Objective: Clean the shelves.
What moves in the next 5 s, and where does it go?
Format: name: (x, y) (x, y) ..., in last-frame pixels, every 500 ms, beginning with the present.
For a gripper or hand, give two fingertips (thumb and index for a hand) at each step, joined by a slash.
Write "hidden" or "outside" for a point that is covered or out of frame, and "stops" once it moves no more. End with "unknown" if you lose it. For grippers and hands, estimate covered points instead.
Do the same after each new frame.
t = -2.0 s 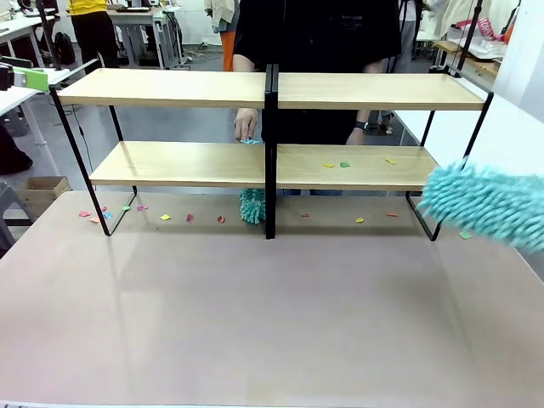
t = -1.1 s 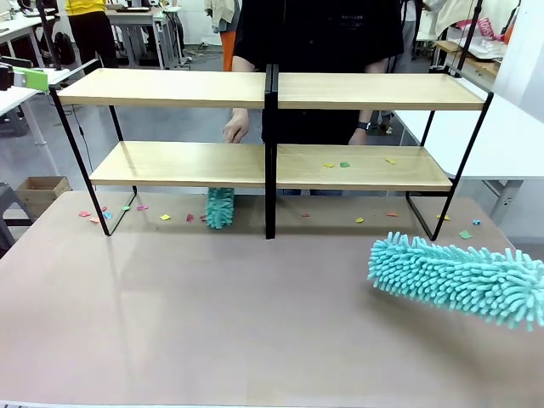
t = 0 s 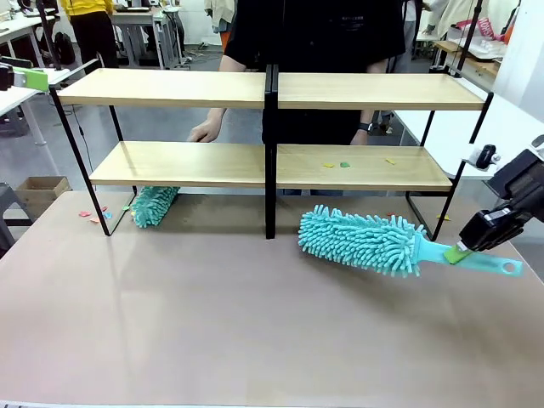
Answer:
teal microfiber duster: (391, 245) (386, 232) (370, 225) (340, 228) (341, 229) (373, 227) (376, 227) (371, 227) (365, 228) (391, 238) (432, 266)
teal microfiber duster: (170, 182) (159, 182) (148, 179) (138, 171) (169, 177) (156, 180) (181, 177) (218, 173) (254, 169) (265, 168) hidden
magenta paper scrap: hidden hidden hidden (132, 208) (132, 208) hidden hidden hidden (114, 207) stops
blue paper scrap: (107, 215) (107, 215) (101, 213) (88, 208) stops
peach paper scrap: (94, 220) (94, 220) (90, 220) (82, 219) stops
hand on the left: (201, 143)/(189, 145) (197, 144)/(182, 145) (192, 145)/(176, 145) (187, 144)/(170, 144) (201, 145)/(187, 145) (191, 144)/(175, 144) (209, 147)/(195, 148) (235, 150)/(224, 153) (261, 154)/(254, 159) (268, 153)/(263, 158) (262, 167)/(256, 171)
hand on the right: (348, 154)/(354, 162) (347, 154)/(353, 162) (346, 154)/(351, 162) (344, 153)/(349, 161) (344, 153)/(349, 161) (344, 153)/(349, 161) (347, 154)/(352, 162) (351, 155)/(356, 163) (355, 155)/(360, 164) (361, 159)/(366, 167) (357, 172)/(362, 178)
robot's right gripper: (458, 257)/(454, 257) (455, 236)/(451, 236) (421, 245)/(417, 245) (386, 250)/(383, 249) (378, 256)/(374, 256) (405, 253)/(400, 252) (446, 253)/(441, 252) (415, 249)/(410, 248) (397, 255)/(393, 254) (440, 262)/(436, 261) outside

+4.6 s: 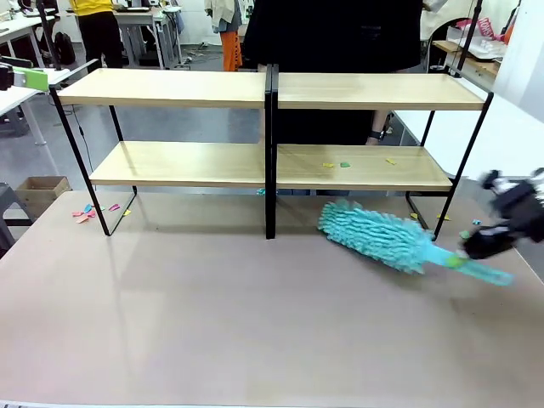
teal microfiber duster: (398, 241) (441, 272) (484, 304) (488, 313) (486, 293) (487, 249) (476, 241) (465, 233) (442, 221) (416, 223) (410, 225)
teal microfiber duster: (265, 168) hidden hidden hidden (273, 143) (308, 93) (329, 109) (350, 126) (376, 139) (403, 140) (425, 141)
hand on the left: (269, 153)/(264, 158) (260, 170)/(254, 175) (252, 188)/(245, 191) (252, 171)/(246, 175) (260, 124)/(253, 128) (277, 64)/(268, 66) (304, 81)/(295, 84) (331, 97)/(323, 102) (355, 109)/(348, 115) (374, 114)/(368, 120) (389, 116)/(382, 122)
hand on the right: (362, 160)/(367, 168) (355, 175)/(361, 181) (348, 190)/(355, 193) (351, 178)/(357, 183) (360, 166)/(365, 174) (373, 165)/(378, 173) (375, 163)/(380, 172) (377, 162)/(382, 171) stops
robot's right gripper: (471, 267)/(468, 266) outside outside outside outside outside outside outside (509, 237)/(505, 237) (468, 240)/(464, 240) (463, 246)/(459, 246)

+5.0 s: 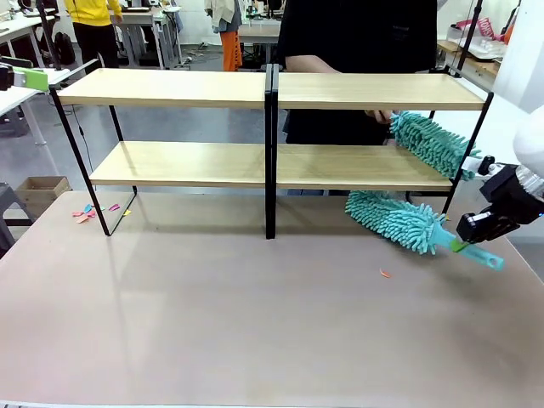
teal microfiber duster: (410, 225) (435, 230) (448, 233) (410, 234) (401, 238) (425, 235) (428, 225) (417, 222) (395, 223) (374, 224) (409, 223)
teal microfiber duster: (425, 141) (397, 126) (366, 115) (329, 122) (267, 168) (257, 168) hidden hidden hidden (264, 168) (279, 170)
hand on the left: (389, 116)/(382, 122) (360, 107)/(353, 112) (329, 102)/(323, 107) (302, 117)/(293, 122) (268, 151)/(263, 156) (253, 160)/(247, 165) (248, 182)/(242, 186) (250, 182)/(244, 186) (256, 168)/(251, 173) (262, 154)/(257, 159) (273, 149)/(268, 155)
hand on the right: (381, 163)/(386, 172) (383, 164)/(388, 172) (383, 164)/(388, 172) (378, 162)/(383, 171) (366, 161)/(371, 170) (349, 165)/(354, 173) (350, 184)/(356, 189) (350, 184)/(357, 189) (350, 171)/(356, 177) (350, 157)/(355, 166) (361, 154)/(366, 163)
robot's right gripper: (463, 246)/(459, 246) (483, 243)/(478, 244) (505, 243)/(498, 244) (450, 247)/(444, 249) (441, 264)/(435, 266) (459, 266)/(452, 267) (456, 238)/(450, 239) (435, 256)/(429, 257) (421, 253)/(415, 254) (412, 240)/(407, 240) (487, 238)/(482, 239)

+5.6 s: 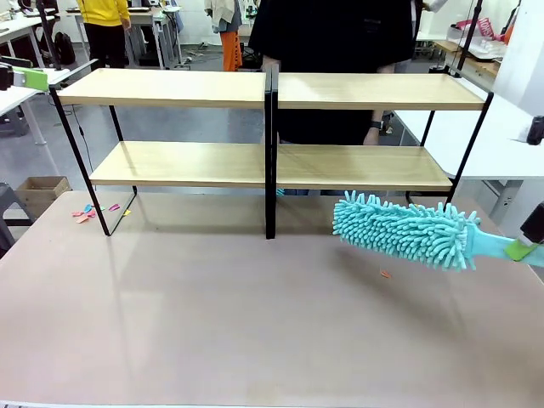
teal microfiber duster: (434, 235) (434, 235) (429, 226) (489, 203) (532, 173) (541, 169) (541, 171) (541, 171) (529, 187) (479, 260) (457, 325)
teal microfiber duster: (276, 168) (264, 168) (263, 168) (276, 170) stops
hand on the left: (275, 149)/(269, 154) (264, 154)/(258, 159) (261, 153)/(255, 158) (269, 151)/(264, 156) stops
hand on the right: (361, 153)/(366, 161) (348, 152)/(353, 161) (349, 153)/(354, 161) (353, 154)/(358, 163) stops
robot's left gripper: (60, 94)/(45, 80) (60, 94)/(45, 80) (60, 94)/(45, 80) (60, 94)/(45, 80) (60, 94)/(45, 80) (60, 94)/(45, 80) (60, 94)/(45, 80) (60, 94)/(45, 80) (84, 110)/(79, 98) (106, 222)/(116, 234) (128, 246)/(121, 272)
robot's right gripper: (487, 238)/(482, 239) (487, 238)/(482, 239) (514, 237)/(510, 238) outside outside outside outside outside outside outside outside

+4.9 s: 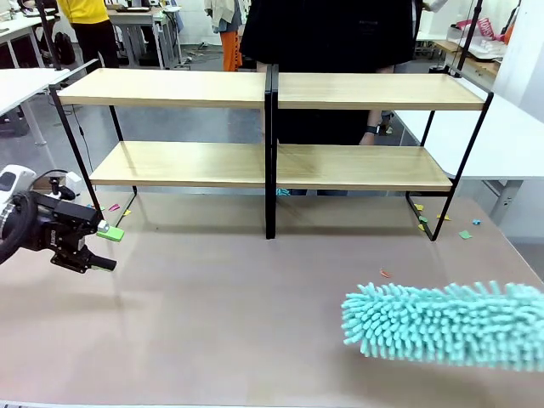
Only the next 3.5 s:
teal microfiber duster: (459, 326) (450, 321) (449, 316) stops
robot's left gripper: (129, 246)/(122, 273) (120, 237)/(117, 262) stops

